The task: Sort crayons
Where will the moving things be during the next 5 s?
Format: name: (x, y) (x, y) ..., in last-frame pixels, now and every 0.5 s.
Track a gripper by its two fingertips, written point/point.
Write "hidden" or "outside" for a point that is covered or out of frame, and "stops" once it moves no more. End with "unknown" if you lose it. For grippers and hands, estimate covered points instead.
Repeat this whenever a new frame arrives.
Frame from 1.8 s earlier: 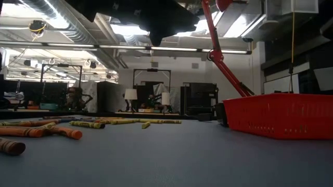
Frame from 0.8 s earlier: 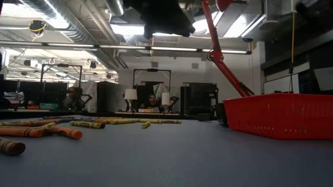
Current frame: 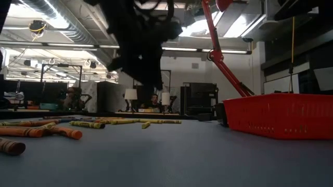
yellow crayon: (146, 125) (146, 124) (147, 124) (159, 121) (198, 97) (233, 53) (244, 12) (247, 5) (247, 6) (252, 11) (270, 29)
robot's left gripper: (154, 93)/(160, 91) (146, 125)/(152, 125) (144, 126)/(150, 127) (153, 126)/(154, 126) (200, 103)/(200, 103) (241, 41)/(242, 41) outside outside outside outside (249, 14)/(255, 9)
robot's right gripper: (292, 13)/(279, 19) (294, 13)/(280, 20) (294, 13)/(280, 20) (294, 13)/(280, 20) (293, 13)/(281, 20) (292, 11)/(280, 20) outside outside outside outside (278, 35)/(276, 36)

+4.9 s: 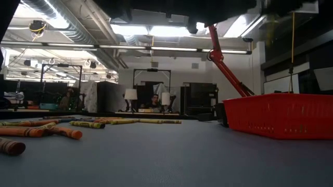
orange crayon: (65, 132) (65, 132) (65, 132) (65, 132) (65, 132) (65, 132) (65, 132) (66, 132) (96, 125) (177, 83) (217, 25)
orange crayon: (20, 132) (20, 132) (20, 132) (20, 132) (20, 132) (20, 132) (20, 132) (16, 133) (11, 135) (5, 136) (5, 136)
yellow crayon: (46, 127) (46, 127) (46, 127) (46, 127) (46, 127) (46, 127) (46, 127) (32, 126) (16, 127) (5, 128) (5, 128)
robot's left gripper: (250, 8)/(255, 3) (248, 16)/(254, 11) (245, 19)/(251, 15) (203, 50)/(205, 47) (102, 88)/(98, 85) (90, 100)/(81, 97) (79, 119)/(68, 117) (82, 140)/(70, 141) (117, 133)/(116, 133) (202, 74)/(203, 74) outside
robot's right gripper: (266, 14)/(265, 15) (302, 62)/(300, 62) (308, 63)/(303, 63) (308, 62)/(302, 63) (308, 62)/(302, 63) (308, 62)/(302, 63) (308, 62)/(302, 63) (307, 61)/(301, 62) (304, 57)/(298, 58) (295, 43)/(289, 47) (278, 9)/(271, 15)

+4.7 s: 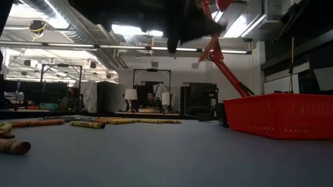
orange crayon: (210, 47) (223, 5) (222, 4) (219, 8) (216, 12) (233, 20) (285, 36) hidden hidden hidden hidden
robot's left gripper: (224, 28)/(224, 27) outside outside outside outside outside (228, 5)/outside (226, 8)/(230, 1) (214, 24)/(219, 19) (168, 76)/(172, 75) (99, 98)/(104, 99)
robot's right gripper: (290, 34)/(284, 39) outside outside/(224, 2) (209, 8)/(207, 12) (208, 3)/(207, 6) (219, 9)/(218, 11) outside outside outside outside outside

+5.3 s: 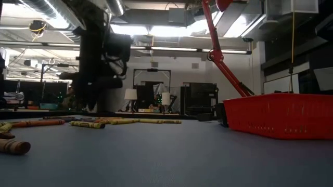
brown crayon: (86, 119) (86, 119) (117, 100) (147, 80) (185, 65) (234, 58) hidden hidden hidden hidden hidden
robot's left gripper: (85, 110)/(90, 111) (80, 122)/(86, 123) (83, 123)/(83, 123) (115, 101)/(115, 101) (190, 50)/(190, 50) (243, 48)/(243, 48) (257, 68)/(262, 63) (256, 70)/(263, 64) (246, 54)/(250, 49) (198, 32)/(198, 22) (76, 65)/(56, 55)

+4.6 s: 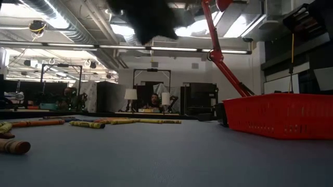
brown crayon: (12, 146) (12, 146) (12, 146) (38, 141) (81, 132) (201, 69) (235, 34) (246, 28) (250, 62) hidden hidden
orange crayon: (5, 136) (5, 136) (5, 136) (11, 134) (22, 132) stops
robot's left gripper: (177, 38)/(174, 26) (62, 71)/(39, 62) (34, 126)/(2, 126) (37, 149)/(15, 153) (111, 132)/(110, 133) (241, 44)/(242, 44) (250, 10)/(251, 10) (250, 3)/(251, 2) (258, 45)/(259, 44) (264, 39)/(269, 32) (75, 46)/(58, 28)

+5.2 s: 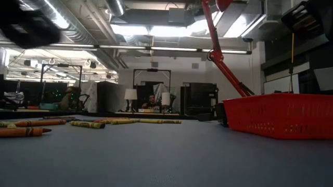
dark blue crayon: hidden hidden hidden hidden hidden hidden hidden hidden (4, 141) (10, 139) (10, 138)

